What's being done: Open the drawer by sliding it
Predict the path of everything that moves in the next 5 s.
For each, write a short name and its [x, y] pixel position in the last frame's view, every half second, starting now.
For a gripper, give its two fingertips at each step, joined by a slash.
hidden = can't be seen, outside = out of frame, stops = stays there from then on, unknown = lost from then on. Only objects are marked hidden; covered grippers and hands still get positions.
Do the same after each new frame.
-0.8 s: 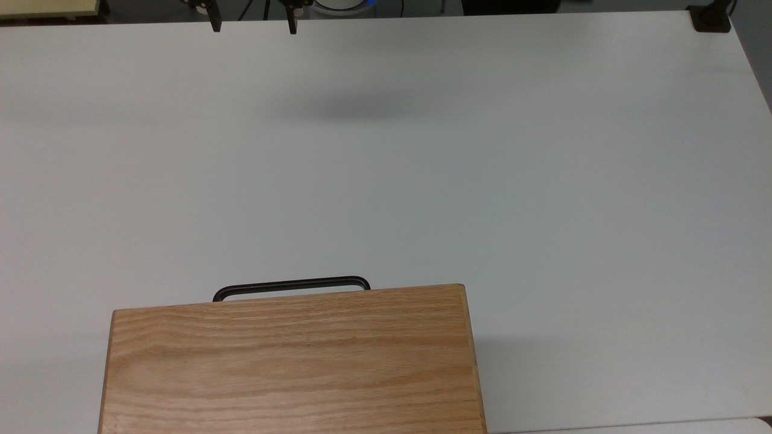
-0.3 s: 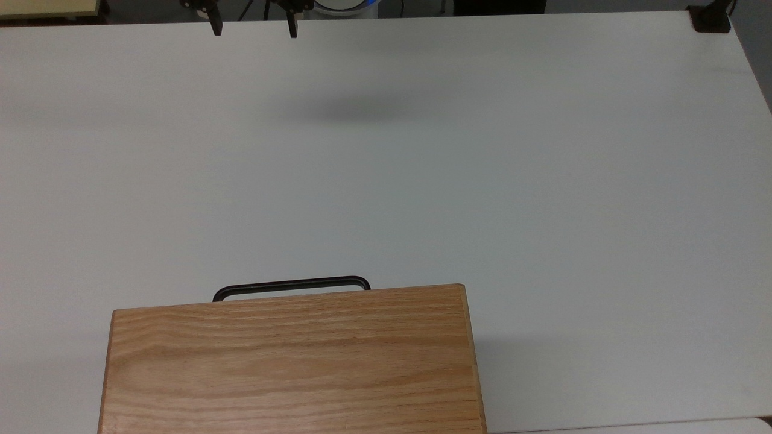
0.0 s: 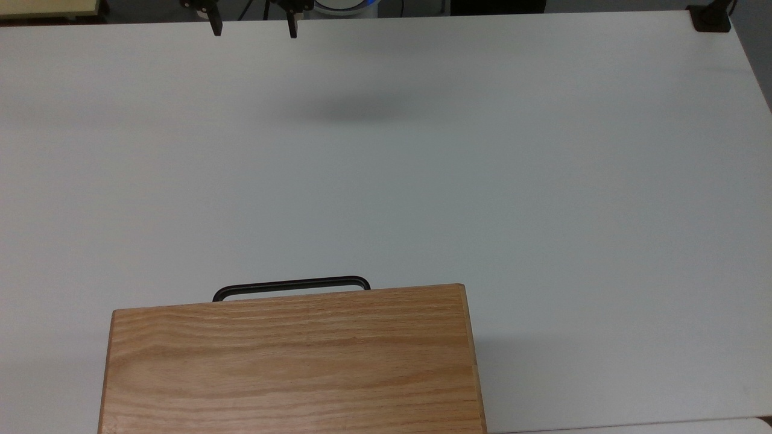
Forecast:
wooden drawer with black handle: [297, 385] [297, 385] [297, 385] [297, 385] [297, 385] [297, 385] [297, 385] [297, 385] [297, 384] [297, 368] [300, 329]
gripper: [224, 29]/[292, 31] [224, 31]/[292, 33] [219, 21]/[288, 25] [253, 40]/[301, 72] [281, 142]/[290, 180] [269, 212]/[270, 226] [287, 260]/[289, 273] [290, 281]/[293, 294] [293, 289]/[294, 295] [294, 276]/[295, 282] [297, 232]/[299, 239]

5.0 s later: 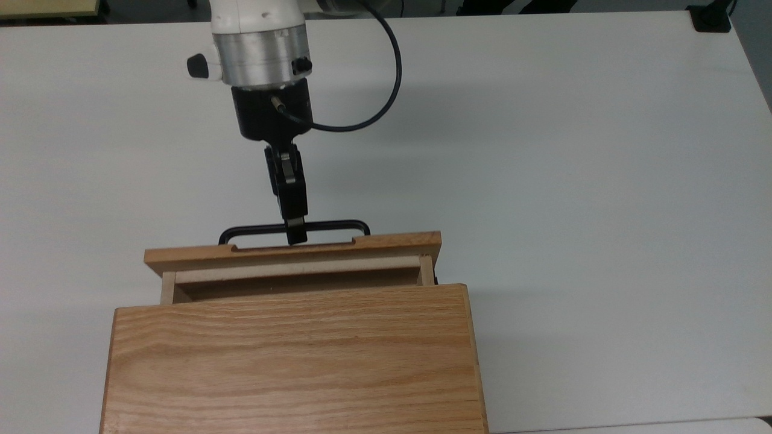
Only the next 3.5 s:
wooden drawer with black handle: [299, 330] [308, 289] [313, 246] [311, 218] stops
gripper: [297, 234]/[299, 240] [308, 197]/[311, 204] [312, 147]/[317, 155] [308, 120]/[313, 127] [311, 99]/[331, 114] [299, 39]/[345, 66] [272, 10]/[326, 35] [229, 16]/[296, 29]

